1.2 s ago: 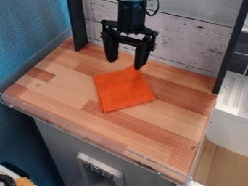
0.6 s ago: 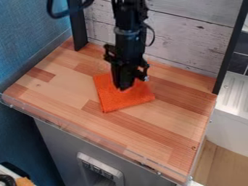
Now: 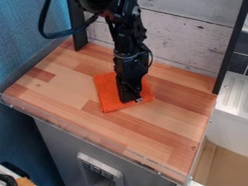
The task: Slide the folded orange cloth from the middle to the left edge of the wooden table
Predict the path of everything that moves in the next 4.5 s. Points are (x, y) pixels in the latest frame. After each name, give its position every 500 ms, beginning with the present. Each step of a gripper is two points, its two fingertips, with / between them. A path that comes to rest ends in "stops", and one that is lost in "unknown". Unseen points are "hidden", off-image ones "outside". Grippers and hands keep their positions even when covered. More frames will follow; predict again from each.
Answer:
folded orange cloth: (122, 89) (121, 89) (109, 90) (79, 89) (65, 88) (57, 86) (55, 83) (54, 81) stops
black robot gripper: (126, 99)/(124, 103) (124, 103)/(122, 107) (110, 102)/(110, 106) (86, 99)/(88, 103) (76, 96)/(79, 99) (70, 93)/(75, 96) (67, 90)/(74, 92) (79, 78)/(101, 83) (105, 66)/(130, 73) (125, 57)/(154, 65)

